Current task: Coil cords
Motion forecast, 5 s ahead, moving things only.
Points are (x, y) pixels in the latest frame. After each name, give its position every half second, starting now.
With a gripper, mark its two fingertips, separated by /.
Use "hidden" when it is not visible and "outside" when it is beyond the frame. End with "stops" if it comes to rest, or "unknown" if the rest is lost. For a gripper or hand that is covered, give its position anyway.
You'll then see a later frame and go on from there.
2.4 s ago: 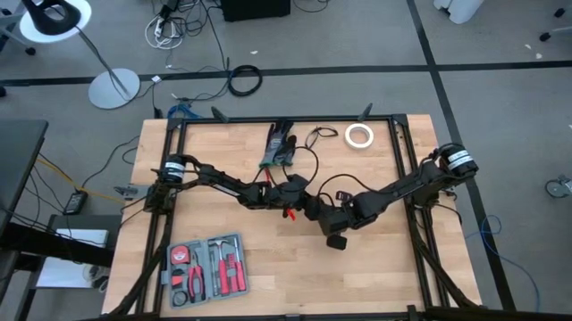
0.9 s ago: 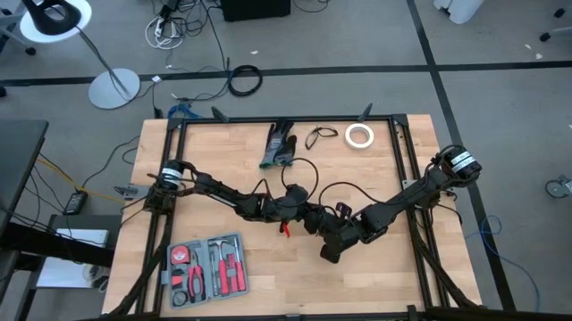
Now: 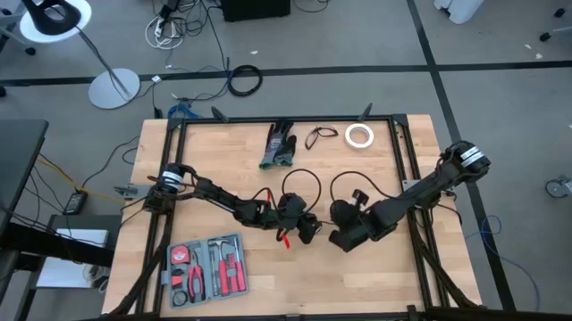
robot's left gripper: (315, 217)/(315, 217) (318, 212)/(318, 212) (320, 205)/(320, 205) (322, 200)/(322, 200) (319, 204)/(319, 204) (312, 211)/(312, 211) (312, 214)/(313, 216) (312, 213)/(315, 218) (317, 214)/(320, 219) (324, 212)/(326, 218) (322, 259)/(320, 266)
robot's right gripper: (331, 216)/(333, 213) (334, 223)/(335, 221) (328, 216)/(328, 216) (323, 222)/(323, 222) (323, 221)/(323, 221) (326, 225)/(326, 225) (327, 229)/(328, 227) (331, 225)/(333, 221) (338, 218)/(340, 215) (340, 219)/(342, 216) (343, 231)/(344, 227)

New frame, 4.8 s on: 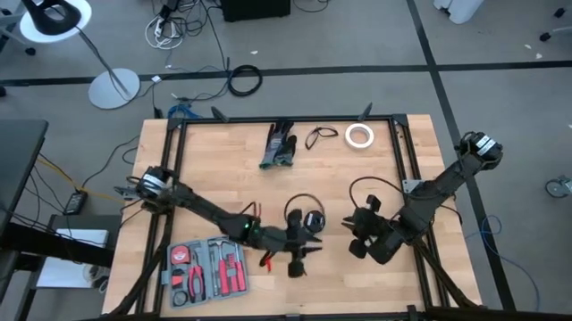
robot's left gripper: (321, 238)/(322, 245) (295, 272)/(290, 278) (285, 261)/(280, 266) (291, 237)/(287, 242) (299, 226)/(295, 231) (301, 227)/(297, 232) (302, 226)/(299, 231) (277, 225)/(274, 230) (249, 222)/(246, 226) (238, 215)/(234, 220) (226, 208)/(222, 213)
robot's right gripper: (343, 223)/(344, 220) (352, 273)/(350, 270) (376, 293)/(374, 291) (382, 273)/(380, 272) (379, 272)/(377, 270) (379, 266)/(377, 264) (380, 260)/(379, 259) (385, 255)/(383, 253) (397, 246)/(395, 245) (402, 232)/(400, 231) (378, 227)/(377, 225)

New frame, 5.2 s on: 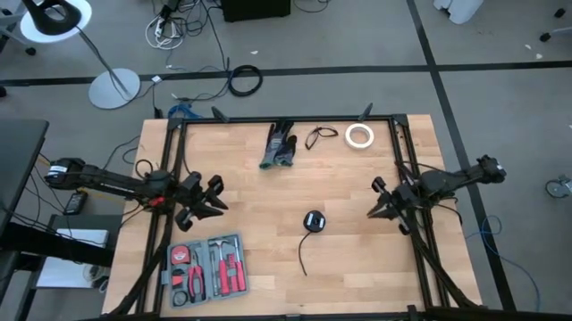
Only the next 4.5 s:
robot's right gripper: (370, 218)/(368, 216) (358, 195)/(357, 193) (357, 169)/(357, 167) stops

